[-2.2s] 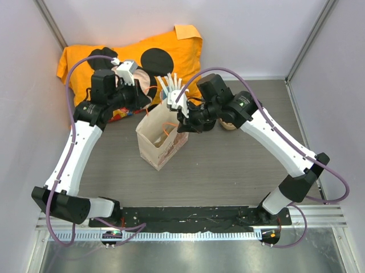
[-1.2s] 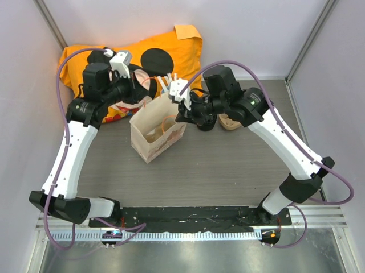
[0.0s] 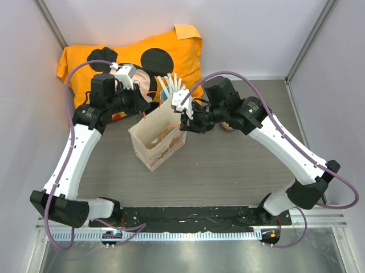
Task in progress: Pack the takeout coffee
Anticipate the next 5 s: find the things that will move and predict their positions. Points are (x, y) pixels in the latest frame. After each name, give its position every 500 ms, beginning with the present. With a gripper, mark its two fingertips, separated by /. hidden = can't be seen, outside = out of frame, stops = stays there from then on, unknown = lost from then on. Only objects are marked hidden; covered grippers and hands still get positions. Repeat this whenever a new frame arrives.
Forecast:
paper bag with orange handles: (158, 136) (158, 135) (158, 134) (157, 133) (157, 133) (154, 133) (150, 135) (149, 140) (138, 145) (123, 146) (114, 136)
robot's left gripper: (147, 104)/(150, 105) (145, 104)/(151, 105) (142, 104)/(154, 107) (141, 111)/(150, 114) (141, 112)/(144, 113) (138, 115)/(138, 115) (134, 120)/(134, 120) (134, 127)/(135, 128) (121, 134)/(121, 134) (100, 135)/(100, 135) (92, 125)/(92, 125)
robot's right gripper: (180, 129)/(180, 126) (178, 133)/(180, 113) (183, 125)/(186, 102) (190, 126)/(194, 103) (192, 125)/(196, 103) (193, 124)/(197, 102) (193, 123)/(197, 101) (194, 123)/(198, 100) (194, 121)/(199, 98) stops

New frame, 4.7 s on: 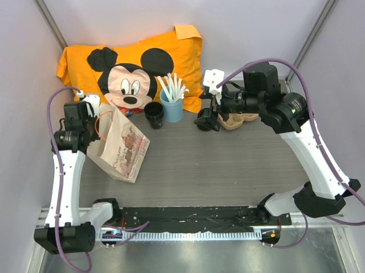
paper bag with orange handles: (117, 144) (110, 129) (107, 125) (102, 126) (99, 126) stops
robot's left gripper: (92, 132)/(92, 132) (92, 118)/(93, 118) (91, 114)/(91, 114) (83, 115)/(84, 115) (75, 116)/(78, 116) (62, 106)/(83, 104) (65, 78)/(93, 83) (128, 88)/(146, 106) (146, 105)/(161, 120) (156, 108)/(164, 119) (158, 105)/(162, 111)
robot's right gripper: (194, 121)/(199, 97) (194, 120)/(199, 97) (194, 120)/(199, 97) (195, 120)/(200, 97) (195, 121)/(200, 98) (195, 121)/(200, 97) (196, 112)/(205, 89) (204, 92)/(218, 74) (214, 95)/(229, 82) (214, 103)/(228, 93) (220, 103)/(235, 93)

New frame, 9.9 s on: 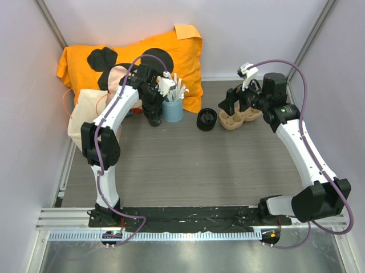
black coffee cup: (153, 111) (153, 112) (153, 112) (153, 113) (153, 113) (153, 113) (152, 111) (151, 108) (150, 104) (147, 87) (169, 108)
robot's left gripper: (157, 111)/(158, 112) (157, 112)/(158, 113) (157, 113)/(159, 114) (158, 112)/(159, 113) (158, 113)/(158, 113) (158, 113)/(158, 113) (158, 110)/(158, 110) (156, 106)/(156, 106) (154, 101)/(154, 101) (151, 84)/(151, 85) (169, 106)/(169, 106)

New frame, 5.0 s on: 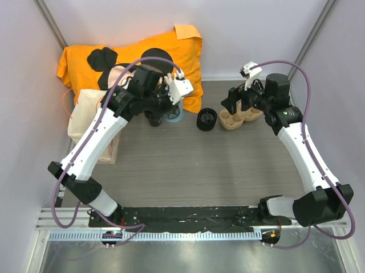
black coffee cup: (169, 109) (182, 136) (186, 149) (189, 156) stops
robot's left gripper: (171, 109)/(171, 109) (186, 141)/(186, 142) (190, 153)/(190, 153) (191, 159)/(191, 159) (193, 158)/(193, 158) (193, 161)/(193, 161) (193, 161)/(194, 163) (191, 156)/(194, 166) (176, 119)/(188, 137) (146, 107)/(164, 119) (142, 109)/(160, 119)
robot's right gripper: (223, 102)/(238, 92) (237, 96)/(254, 88) (240, 95)/(258, 89) (241, 96)/(259, 90) (241, 97)/(259, 90) (241, 97)/(258, 91) (241, 97)/(258, 91) (239, 98)/(256, 91) (226, 102)/(241, 96) (211, 103)/(224, 98) (208, 110)/(217, 106)

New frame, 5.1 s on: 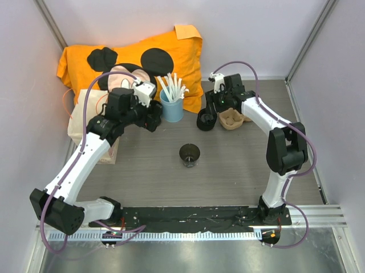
black cup lid: (207, 117) (207, 117) (207, 117) (208, 116) (207, 110) (205, 107) (200, 114) (198, 118) (196, 121) (195, 123) (188, 114)
robot's left gripper: (142, 109)/(160, 120) (143, 110)/(162, 121) (144, 111)/(162, 121) (144, 111)/(162, 121) (149, 112)/(166, 122) (162, 104)/(177, 113) (176, 105)/(189, 114) (185, 109)/(197, 117) (190, 113)/(195, 117) (192, 117)/(193, 118) (184, 107)/(186, 109)
robot's right gripper: (207, 111)/(216, 107) (211, 114)/(219, 110) (214, 115)/(216, 114) (213, 114)/(215, 113) (214, 107)/(215, 106) (210, 99)/(212, 98) (206, 107)/(207, 106) (202, 111)/(203, 110) (201, 112)/(202, 111) (198, 115)/(204, 107) (206, 102)/(216, 91)

